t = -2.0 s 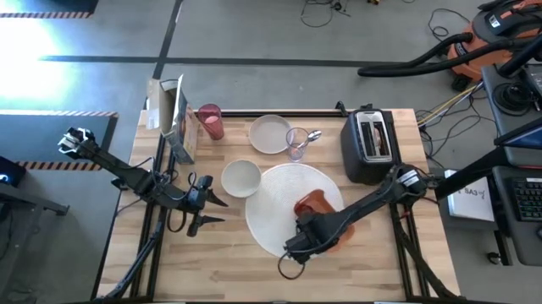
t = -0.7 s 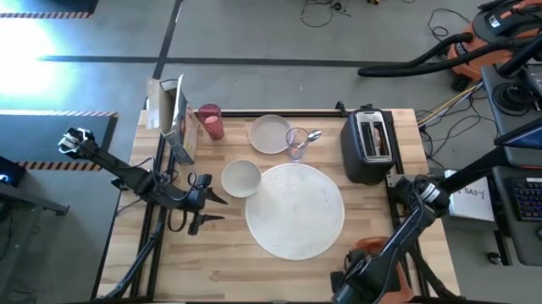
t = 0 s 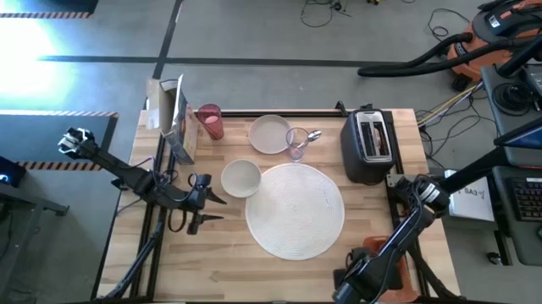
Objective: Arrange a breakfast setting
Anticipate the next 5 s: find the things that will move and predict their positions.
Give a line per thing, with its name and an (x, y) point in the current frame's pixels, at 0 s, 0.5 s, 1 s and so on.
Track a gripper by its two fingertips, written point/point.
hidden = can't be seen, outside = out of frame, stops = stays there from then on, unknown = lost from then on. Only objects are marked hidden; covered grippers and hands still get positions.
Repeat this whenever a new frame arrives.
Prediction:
robot's right gripper: (369, 283)/(369, 283) (369, 281)/(369, 281) (368, 287)/(369, 287) (366, 292)/(372, 292) (359, 274)/(365, 274) (324, 229)/(328, 227) (326, 216)/(328, 215) (321, 221)/(322, 219) (313, 220)/(315, 218) (308, 220)/(309, 218) (300, 217)/(302, 214)

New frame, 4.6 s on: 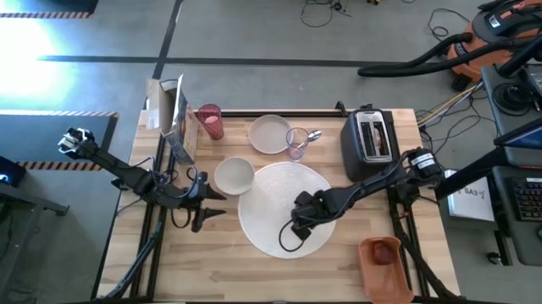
off-white bowl: (235, 176) (235, 176) (235, 176) (235, 176) (235, 176) (232, 176) (234, 178) (252, 190) (263, 205) (267, 213) (265, 215)
robot's left gripper: (226, 200)/(226, 211) (223, 204)/(220, 216) (226, 199)/(224, 210) (227, 190)/(225, 201) (230, 191)/(229, 201) (230, 193)/(229, 196) (232, 197)/(232, 197) (250, 207)/(250, 207) (255, 225)/(255, 225) (255, 229)/(255, 229) (254, 229)/(252, 232)
robot's right gripper: (306, 219)/(307, 217) (298, 217)/(301, 213) (298, 217)/(301, 212) (298, 217)/(301, 212) (298, 217)/(301, 212) (298, 216)/(300, 213) (298, 216)/(300, 213) (300, 219)/(301, 215) (302, 225)/(302, 221) (301, 225)/(301, 221) (293, 220)/(293, 216)

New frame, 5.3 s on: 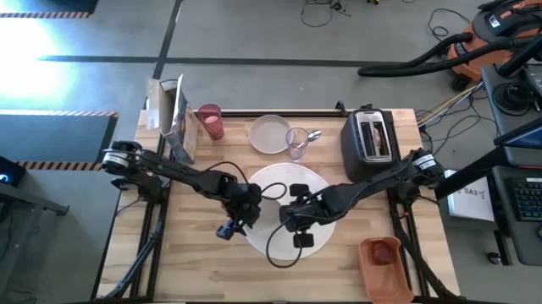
small beige plate: (270, 134) (270, 134) (270, 134) (270, 134) (270, 134) (271, 134) (269, 131) (263, 129) (263, 124) (265, 122) (266, 119)
robot's left gripper: (251, 228)/(246, 235) (247, 214)/(242, 221) (255, 177)/(252, 184) (264, 157)/(262, 163) (261, 149)/(261, 155) (259, 145)/(259, 151) (256, 145)/(256, 149) (256, 148)/(256, 149) (259, 144)/(259, 144) (263, 140)/(263, 140) (261, 137)/(261, 137)
robot's right gripper: (288, 220)/(288, 216) (292, 219)/(292, 215) (291, 214)/(292, 210) (302, 182)/(303, 179) (303, 178)/(304, 175) (303, 178)/(304, 175) (303, 178)/(304, 175) (303, 178)/(304, 175) (303, 178)/(304, 175) (307, 178)/(308, 175) (314, 178)/(315, 175)

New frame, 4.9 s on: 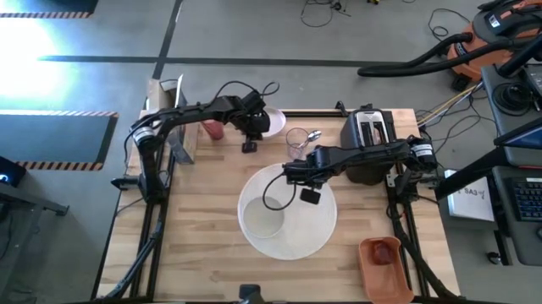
small beige plate: (266, 122) (264, 106) (273, 129) (278, 157) (278, 178) (281, 186) (289, 187) (301, 188) (313, 189) (315, 199) (306, 205)
robot's left gripper: (262, 139)/(262, 139) (260, 128)/(260, 128) (259, 148)/(259, 148) (260, 175)/(260, 175) (259, 198)/(259, 198) (264, 205)/(264, 205) (266, 205)/(266, 206) (271, 201)/(267, 209) (271, 198)/(266, 208) (263, 202)/(258, 213) (253, 200)/(248, 211)
robot's right gripper: (313, 178)/(314, 175) (318, 177)/(320, 174) (324, 176)/(325, 172) (319, 178)/(319, 174) (304, 193)/(302, 187) (302, 199)/(300, 194) (304, 207)/(303, 206) (302, 206)/(302, 206) (321, 206)/(321, 206) (321, 218)/(321, 218) (311, 226)/(311, 225)

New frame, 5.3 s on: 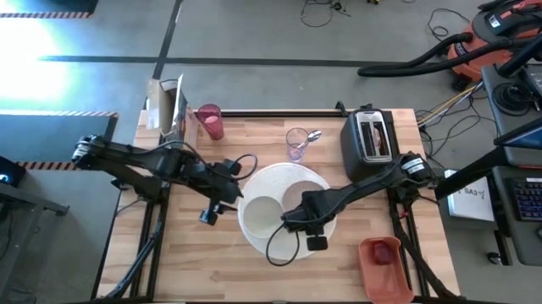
robot's left gripper: (243, 198)/(238, 209) (231, 207)/(227, 218) (240, 215)/(236, 226) (243, 189)/(245, 200) (234, 185)/(237, 195) (232, 187)/(234, 197) (231, 158)/(233, 167) (217, 121)/(223, 129) (213, 119)/(218, 126) stops
robot's right gripper: (310, 228)/(310, 223) (310, 223)/(309, 216) (308, 211)/(307, 203) (310, 190)/(308, 183) (301, 180)/(300, 173) (297, 182)/(296, 174) (298, 168)/(298, 160) (299, 156)/(299, 148) stops

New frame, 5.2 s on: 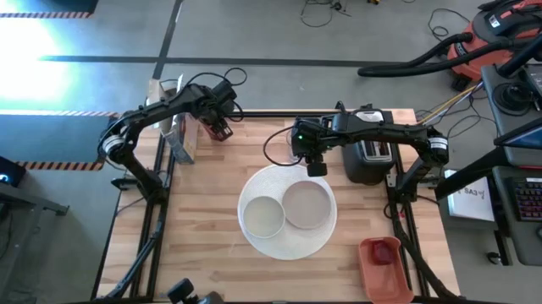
translucent red cup: (211, 122) (212, 122) (223, 130) (245, 150) (268, 167) (269, 173) stops
robot's left gripper: (216, 121)/(219, 126) (218, 124)/(218, 124) (228, 132)/(228, 132) (253, 157)/(253, 157) (263, 175)/(263, 175) (266, 183)/(266, 183) (267, 183)/(267, 183) (267, 181)/(267, 183) (257, 172)/(257, 174) (227, 165)/(227, 167) (232, 175)/(232, 177)
robot's right gripper: (304, 157)/(303, 150) (307, 158)/(307, 151) (313, 151)/(313, 144) (313, 150)/(313, 143) (315, 154)/(316, 147) (317, 154)/(317, 147) (317, 154)/(319, 147) (315, 153)/(317, 147) (312, 152)/(313, 145) (316, 169)/(316, 163) (322, 175)/(322, 168)

